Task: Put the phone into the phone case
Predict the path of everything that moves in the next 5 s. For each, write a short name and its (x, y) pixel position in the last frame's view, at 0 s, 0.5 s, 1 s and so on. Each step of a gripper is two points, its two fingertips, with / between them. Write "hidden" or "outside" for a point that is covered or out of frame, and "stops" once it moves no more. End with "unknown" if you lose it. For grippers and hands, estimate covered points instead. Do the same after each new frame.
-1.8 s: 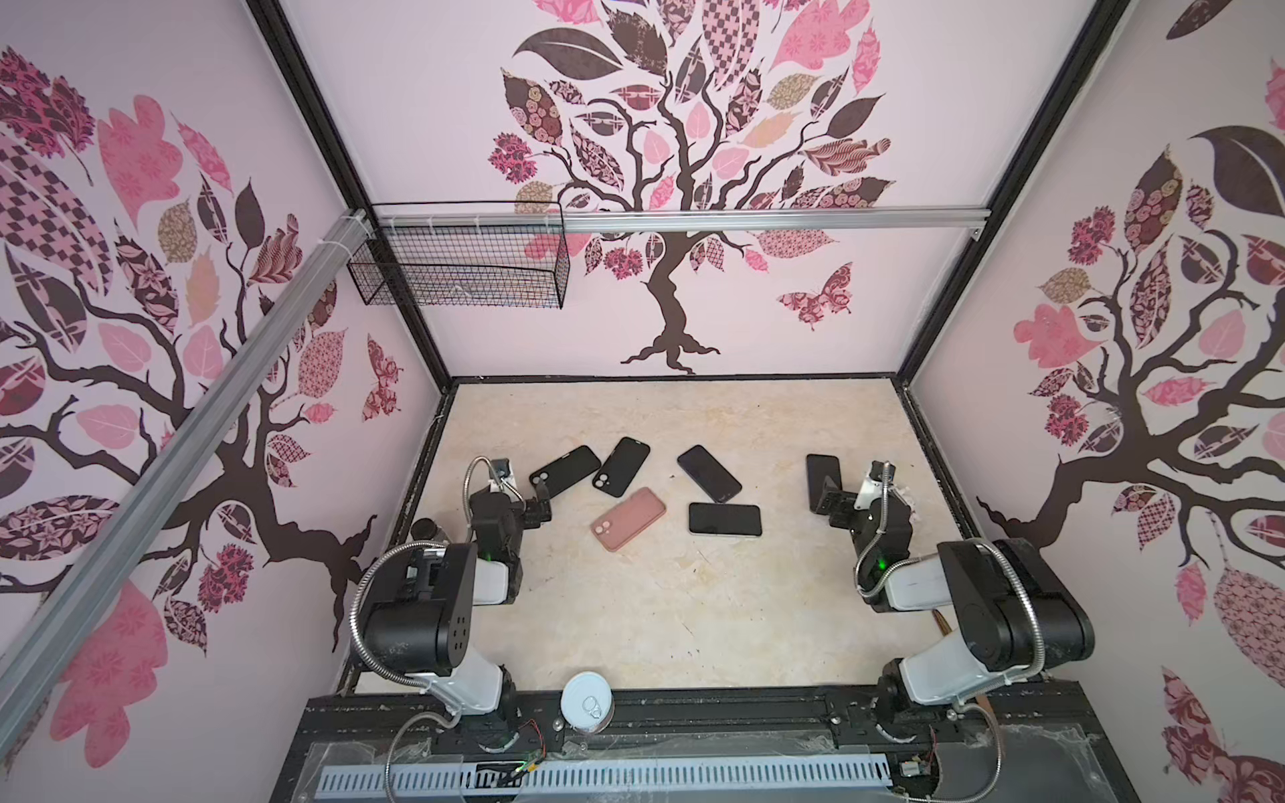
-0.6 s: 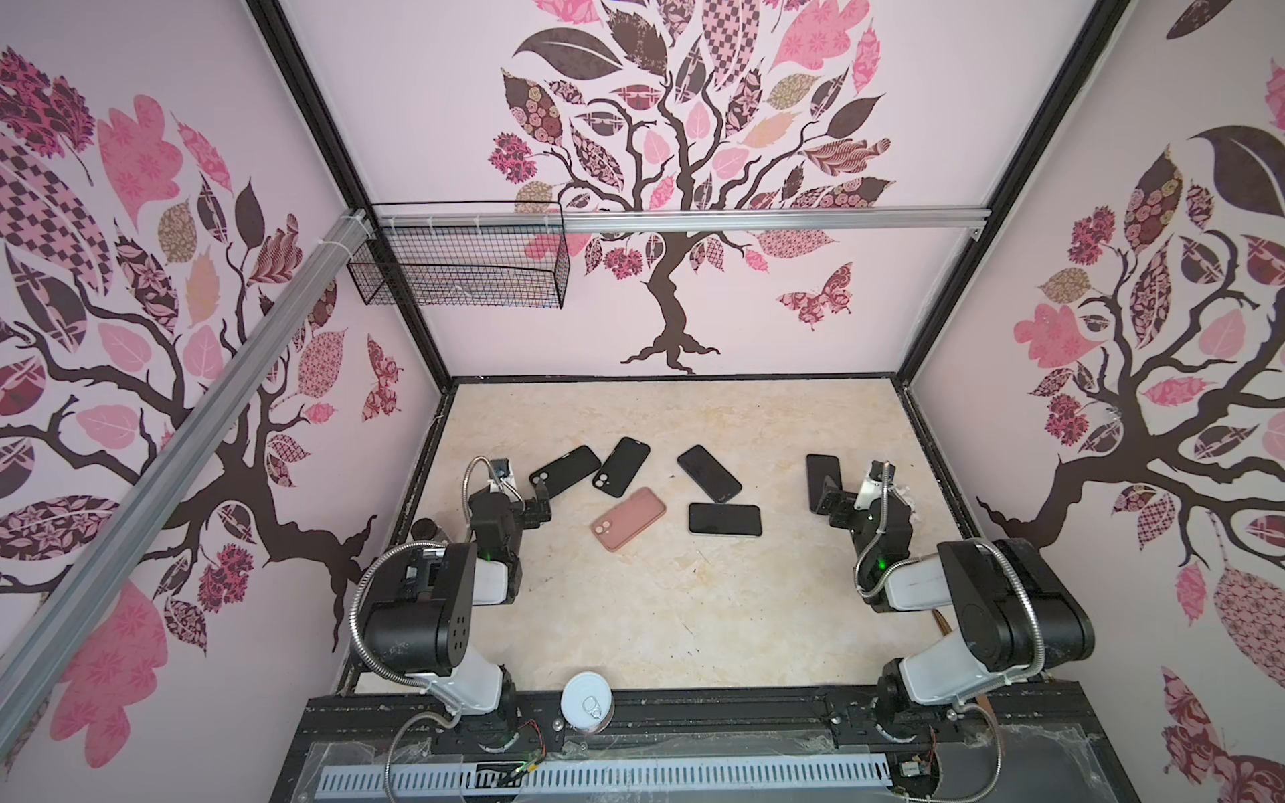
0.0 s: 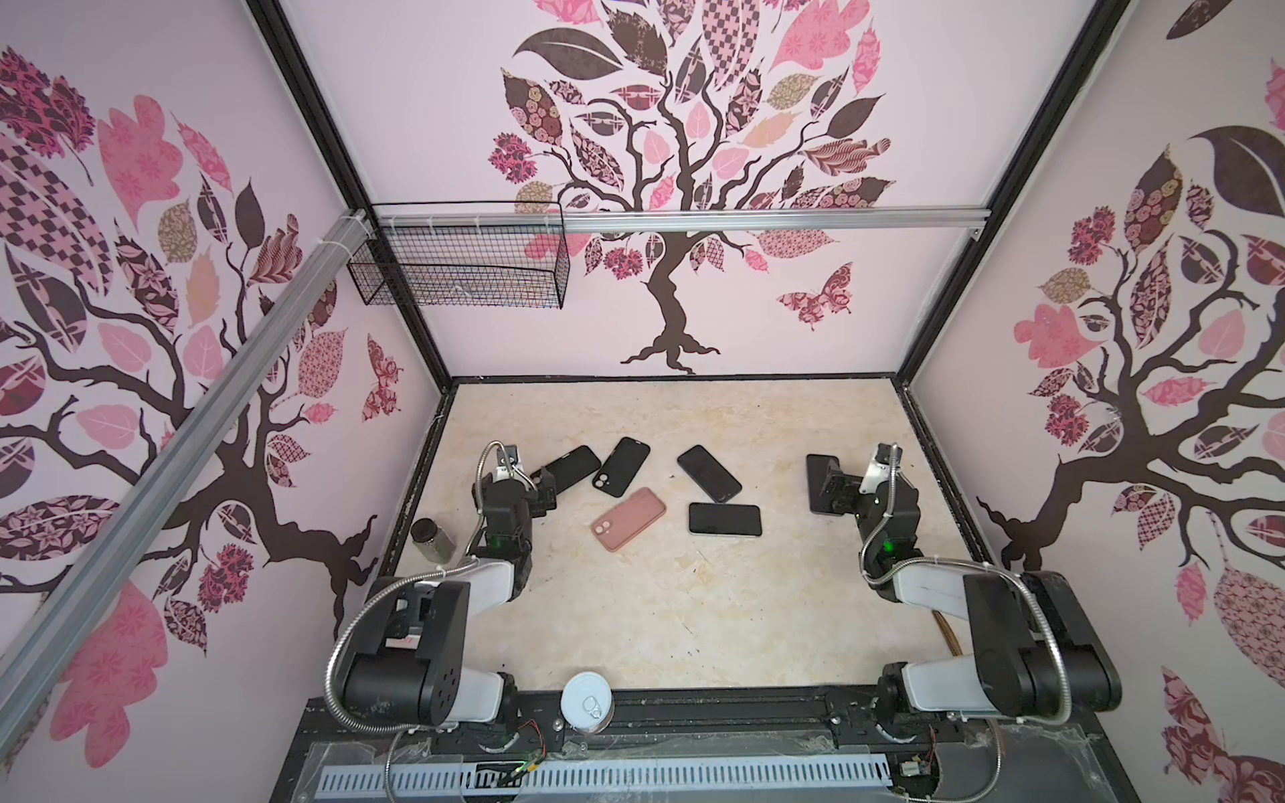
pink phone case: (628, 518) (628, 518) (628, 518) (628, 518) (628, 518) (630, 520) (634, 527) (639, 533) (661, 549) (670, 561) (670, 565)
left gripper: (554, 504)/(552, 492) (571, 493)/(569, 475) (586, 510)/(582, 484) (597, 531)/(592, 503) (614, 545)/(606, 516) (620, 552)/(613, 521) (620, 551)/(615, 519) (622, 551)/(619, 519) (639, 568)/(638, 533) (649, 580)/(649, 545) (651, 583)/(651, 549)
right gripper: (825, 506)/(825, 484) (807, 497)/(809, 472) (800, 499)/(800, 472) (799, 505)/(799, 476) stops

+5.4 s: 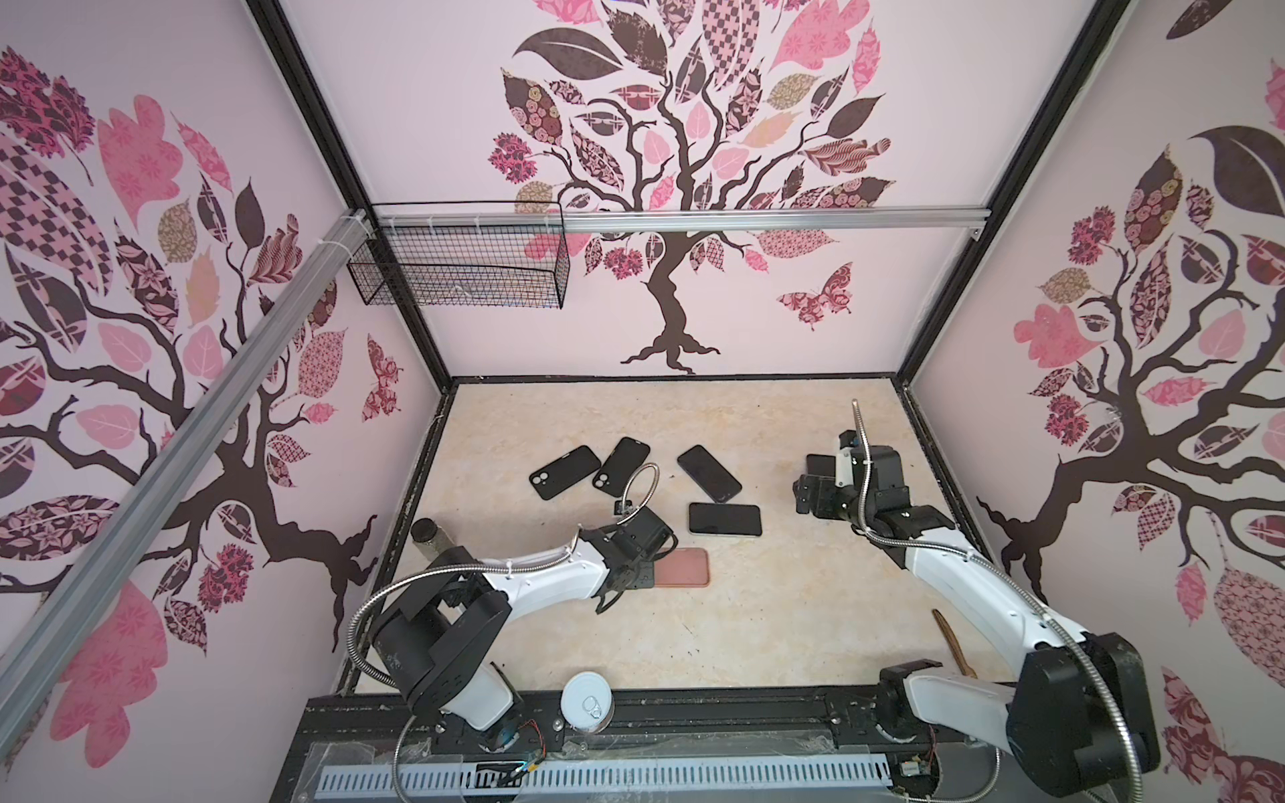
left gripper: (653, 584)/(653, 550) (647, 579)/(647, 544) (627, 569)/(625, 533) (604, 572)/(602, 534) (600, 574)/(598, 536) (597, 576)/(595, 538) (595, 576)/(593, 538) (596, 576)/(594, 538) (600, 576)/(598, 538) (607, 574)/(605, 536) (617, 571)/(616, 533)
right gripper: (797, 510)/(795, 482) (789, 515)/(785, 486) (776, 528)/(759, 503) (773, 535)/(750, 510) (763, 539)/(745, 509) (753, 543)/(740, 508) (749, 545)/(739, 509) (745, 546)/(740, 510) (741, 546)/(745, 512) (739, 549)/(750, 517) (738, 555)/(754, 525)

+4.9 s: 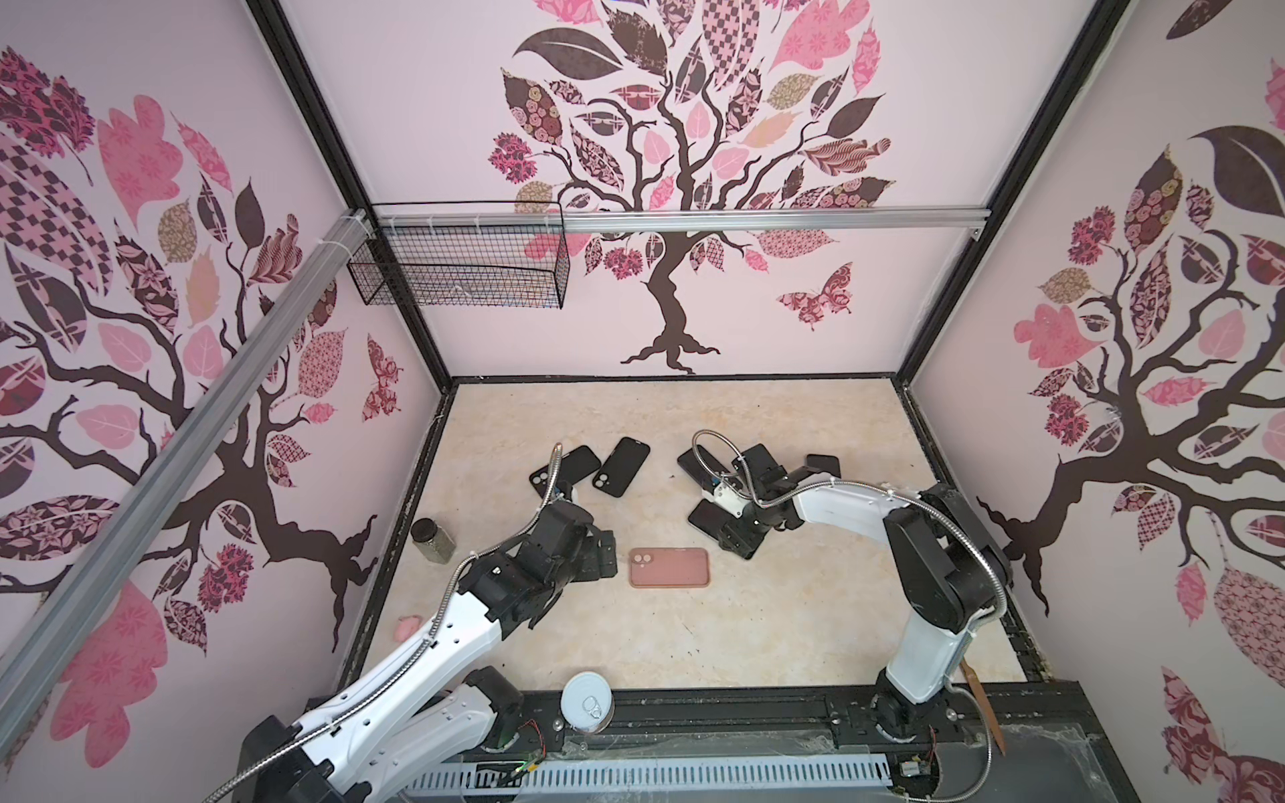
black smartphone: (725, 528) (719, 516) (697, 520) (679, 527) (672, 525) (671, 521) (664, 520) (653, 512) (646, 501) (653, 491) (659, 483)
left gripper: (614, 572)/(612, 534) (635, 562)/(636, 528) (634, 541)/(647, 511) (634, 529)/(650, 504) (638, 525)/(649, 505) (640, 520)/(647, 507) (637, 517)/(641, 508) (626, 513)/(630, 504) (616, 510)/(621, 499) (617, 509)/(623, 496) (621, 501)/(625, 489)
right gripper: (739, 556)/(755, 526) (733, 550)/(751, 520) (718, 559)/(734, 529) (707, 568)/(721, 538) (701, 569)/(715, 539) (697, 565)/(713, 535) (710, 575)/(695, 542) (719, 577)/(691, 542) (721, 568)/(696, 533) (721, 547)/(692, 516) (713, 528)/(691, 504)

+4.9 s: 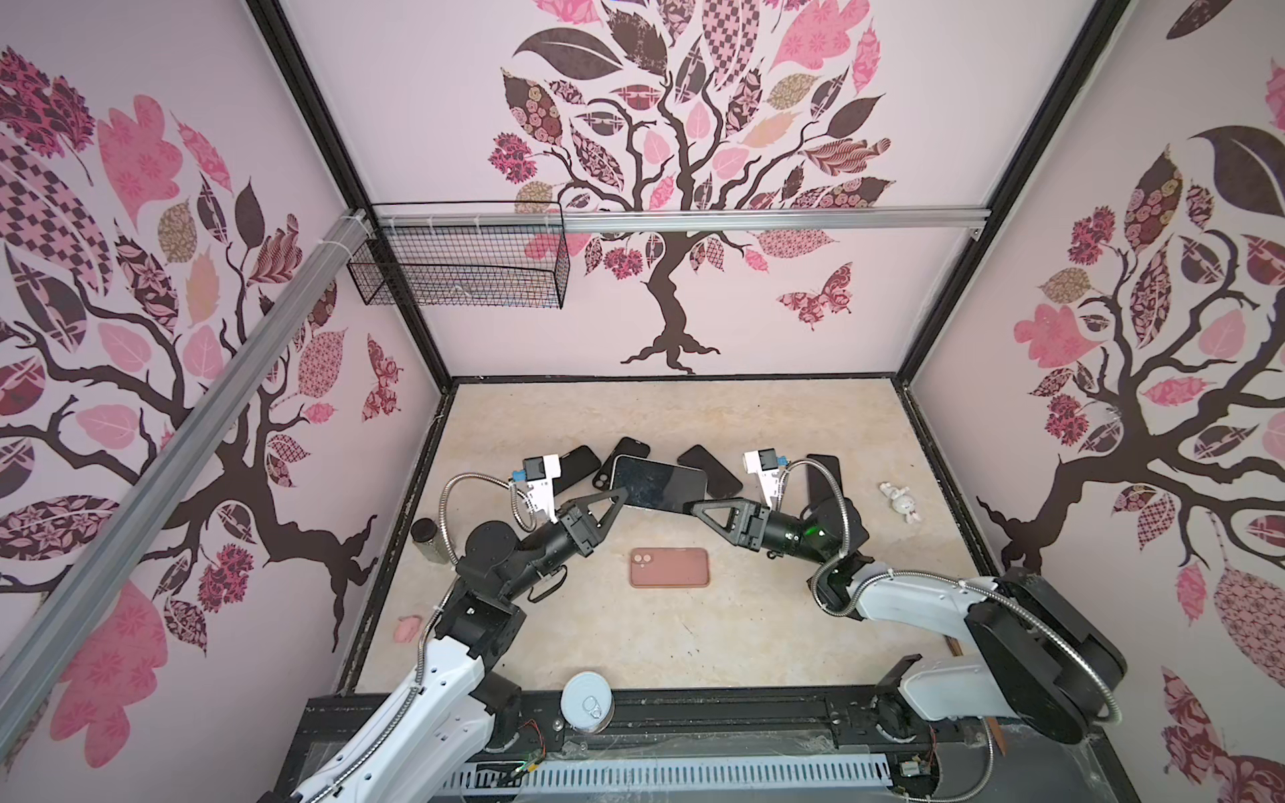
black smartphone: (659, 484) (661, 482) (663, 482) (659, 486) (677, 490) (693, 532) (683, 544) (674, 552) stops
left gripper: (620, 502)/(624, 490) (622, 500)/(626, 488) (622, 500)/(626, 488) (622, 518)/(628, 506) (616, 534)/(622, 520) (614, 540)/(620, 526) (620, 552)/(626, 536) (628, 560)/(634, 546) (633, 570)/(638, 554) (634, 577)/(637, 556) (635, 580)/(635, 556)
right gripper: (715, 532)/(691, 506) (707, 518)/(693, 500) (701, 510)/(693, 496) (699, 510)/(691, 498) (711, 512)/(705, 500) (719, 544)/(713, 532) (717, 552)/(711, 538) (710, 556)/(704, 542) stops

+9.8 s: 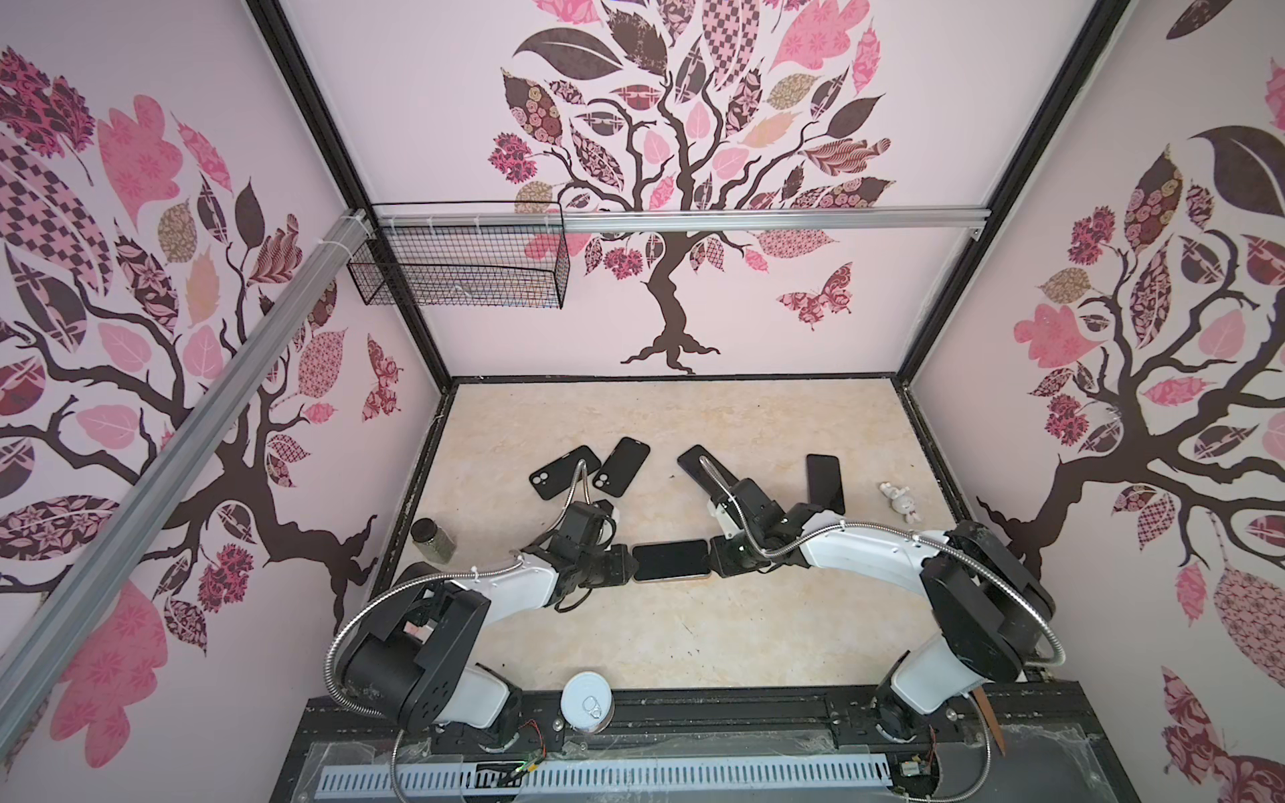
right gripper: (717, 574)/(713, 544) (713, 574)/(709, 545) (709, 574)/(705, 546) (707, 576)/(703, 546) (715, 568)/(707, 538) (711, 550)/(705, 522) (709, 552)/(703, 524) (708, 553)/(702, 524) (705, 554)/(699, 524) (687, 556)/(679, 527) (703, 560)/(695, 533)

